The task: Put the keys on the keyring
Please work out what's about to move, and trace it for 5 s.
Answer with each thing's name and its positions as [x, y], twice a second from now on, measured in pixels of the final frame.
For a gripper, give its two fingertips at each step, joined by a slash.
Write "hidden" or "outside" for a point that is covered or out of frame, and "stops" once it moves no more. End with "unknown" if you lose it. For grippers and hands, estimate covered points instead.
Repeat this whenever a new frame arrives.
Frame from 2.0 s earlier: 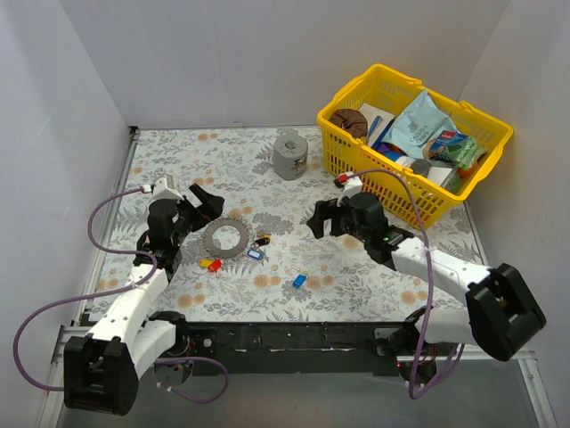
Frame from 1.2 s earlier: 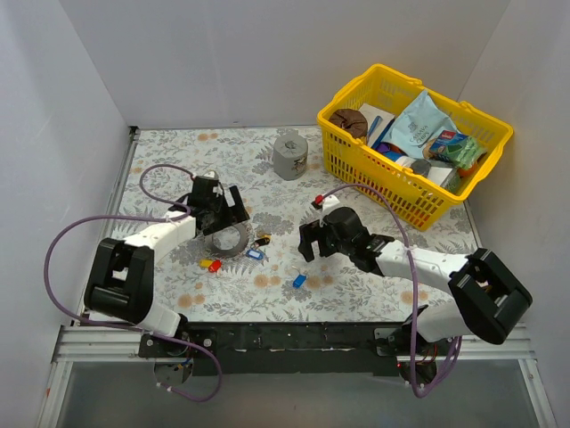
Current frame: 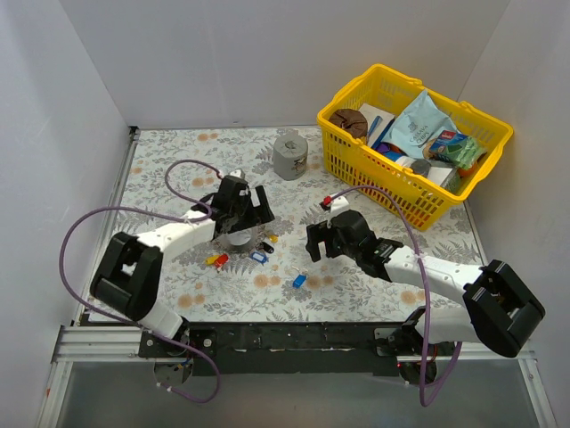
large metal keyring with tagged keys: [239, 238] [239, 238] [239, 238] [240, 237] [240, 237] [240, 237] [243, 238] [252, 241] stops
robot's left gripper: [245, 224]/[272, 215] [193, 222]/[217, 203] [208, 239]/[228, 219] [215, 241]/[233, 221] [202, 235]/[223, 216] [204, 230]/[226, 212] [221, 224]/[240, 211] [229, 229]/[249, 217] [205, 212]/[230, 196] [194, 222]/[219, 206] [198, 229]/[223, 214]
robot's right gripper: [307, 246]/[332, 236] [305, 250]/[329, 239] [305, 251]/[328, 240] [305, 252]/[328, 241] [304, 250]/[327, 238] [304, 250]/[327, 238] [304, 250]/[327, 238] [304, 250]/[327, 238] [304, 249]/[327, 236] [301, 249]/[324, 235] [292, 243]/[312, 229]

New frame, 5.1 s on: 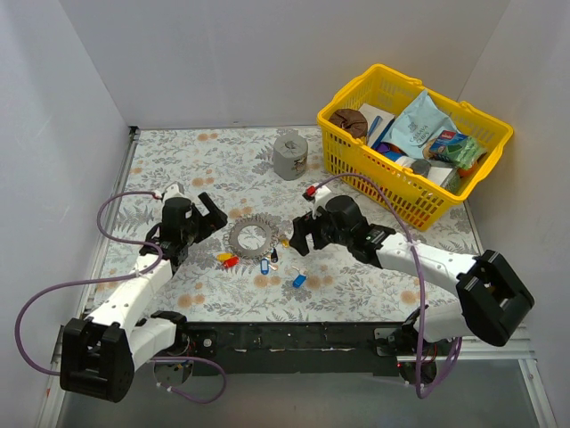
robot's left gripper: [199, 230]/[224, 214] [213, 232]/[236, 217] [217, 232]/[239, 219] [220, 239]/[241, 226] [227, 233]/[240, 226] [229, 237]/[233, 235] [226, 238]/[228, 237] [218, 237]/[231, 229] [230, 235]/[244, 229] [243, 239]/[256, 234] [262, 242]/[275, 238]
robot's right gripper: [290, 242]/[309, 229] [272, 244]/[285, 234] [267, 246]/[279, 237] [268, 241]/[282, 233] [275, 241]/[289, 235] [276, 246]/[290, 242] [275, 244]/[288, 240] [278, 245]/[291, 239] [275, 248]/[286, 241] [273, 252]/[283, 245] [272, 253]/[282, 248]

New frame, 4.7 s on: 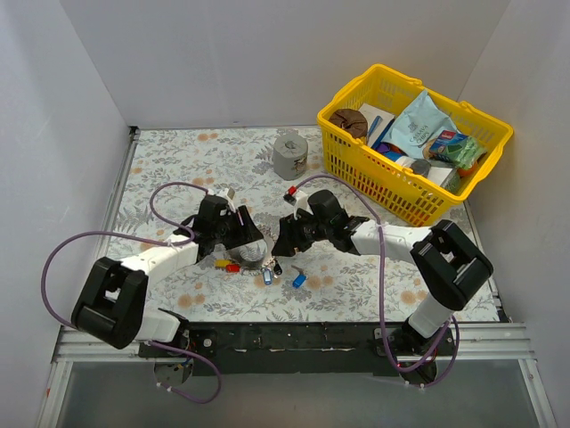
large metal keyring with tagged keys: [253, 252] [253, 252] [256, 254] [256, 254] [257, 254] [257, 254] [258, 254] [260, 254] [261, 252] [261, 251] [266, 250]
robot's left gripper: [249, 240]/[262, 236] [268, 245]/[281, 242] [275, 250]/[285, 248] [276, 245]/[285, 244] [272, 251]/[279, 251] [274, 252]/[280, 252] [274, 254]/[279, 254] [275, 255]/[276, 255] [276, 247]/[277, 247] [274, 244]/[275, 245] [271, 235]/[272, 235]
robot's right gripper: [272, 252]/[282, 246] [272, 254]/[282, 249] [284, 256]/[294, 251] [284, 254]/[294, 249] [285, 254]/[294, 248] [285, 253]/[295, 247] [286, 254]/[296, 249] [287, 256]/[296, 250] [285, 254]/[294, 248] [282, 249]/[287, 241] [277, 238]/[282, 230]

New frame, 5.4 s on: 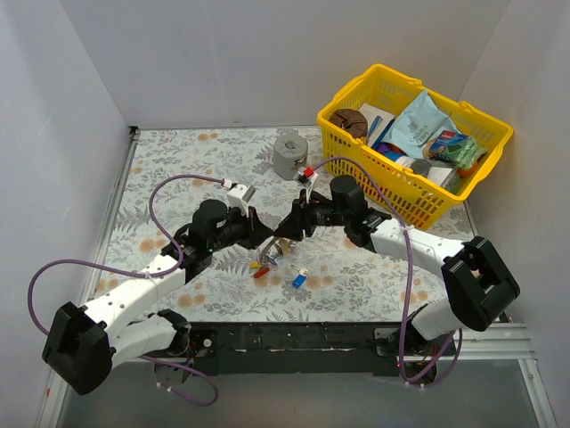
large metal keyring with tagged keys: [271, 250] [269, 254] [272, 254] [269, 252] [284, 247] [280, 249] [289, 253] [290, 256] stops
robot's left gripper: [272, 231]/[273, 231] [271, 233]/[272, 234] [272, 234]/[273, 235] [258, 219]/[280, 227] [249, 207]/[275, 215] [266, 213]/[280, 228] [277, 225]/[284, 245] [287, 233]/[289, 247] [289, 239]/[290, 254] [291, 238]/[291, 248] [292, 241]/[292, 243]
robot's right gripper: [274, 232]/[278, 225] [276, 234]/[279, 229] [276, 234]/[276, 234] [277, 235]/[277, 235] [282, 222]/[282, 222] [289, 227]/[289, 227] [294, 235]/[294, 235] [294, 243]/[294, 243] stops

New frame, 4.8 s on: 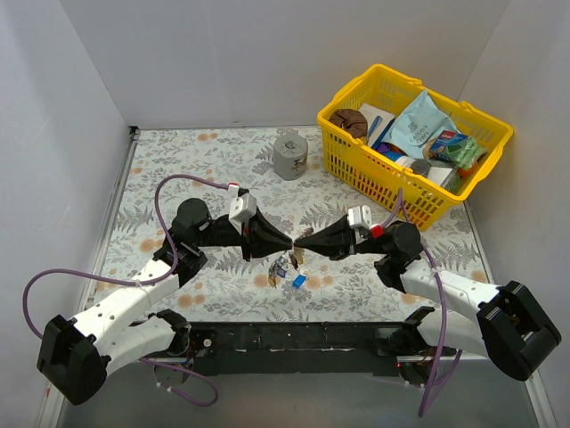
large metal keyring with tagged keys: [289, 257] [291, 260] [291, 249] [287, 244] [283, 248] [279, 251] [277, 251] [275, 251] [286, 250] [289, 257] [290, 255]
robot's left gripper: [292, 240]/[292, 245] [291, 240]/[291, 242] [290, 224]/[291, 226] [282, 224]/[283, 226] [277, 228]/[277, 230] [277, 231]/[277, 233] [276, 232]/[277, 234] [274, 208]/[284, 229] [270, 194]/[285, 222] [277, 211]/[284, 232] [287, 224]/[290, 235]
robot's right gripper: [294, 242]/[294, 242] [294, 240]/[294, 240] [297, 253]/[299, 221] [288, 243]/[290, 217] [284, 239]/[284, 219] [279, 233]/[279, 222] [277, 231]/[277, 231] [278, 232]/[278, 232] [287, 235]/[287, 235] [292, 237]/[292, 237] [296, 233]/[296, 233]

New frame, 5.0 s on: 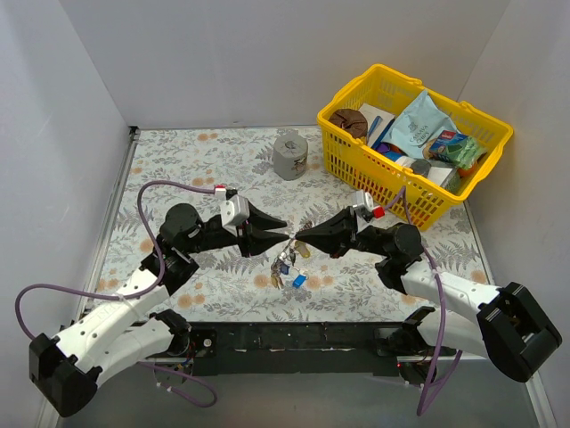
large metal keyring with tagged keys: [290, 255] [292, 253] [292, 250] [290, 246] [288, 244] [284, 241] [285, 241] [287, 244] [291, 244] stops
robot's left gripper: [287, 224]/[289, 235] [293, 231]/[294, 235] [294, 229]/[294, 231] [288, 222]/[289, 224] [285, 224]/[286, 226] [285, 225]/[285, 227] [281, 201]/[291, 227] [281, 215]/[287, 235] [290, 226]/[291, 236] [292, 229]/[293, 238] [294, 233]/[294, 235]
robot's right gripper: [296, 233]/[296, 233] [297, 233]/[297, 233] [298, 232]/[298, 230] [294, 223]/[297, 198] [287, 230]/[288, 219] [285, 227]/[285, 227] [286, 227]/[286, 227] [294, 231]/[294, 231] stops

